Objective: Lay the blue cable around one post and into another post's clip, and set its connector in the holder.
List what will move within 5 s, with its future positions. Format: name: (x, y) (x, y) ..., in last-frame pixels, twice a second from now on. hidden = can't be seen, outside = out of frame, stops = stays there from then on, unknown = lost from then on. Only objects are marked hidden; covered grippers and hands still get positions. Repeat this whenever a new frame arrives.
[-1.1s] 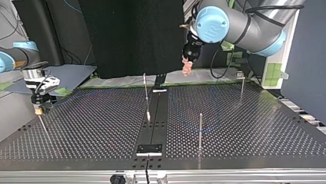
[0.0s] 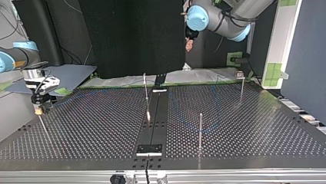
robot's left gripper: (189, 39) (193, 30) (193, 31) (188, 43) (188, 49) (188, 56) (187, 61) (188, 63) stops

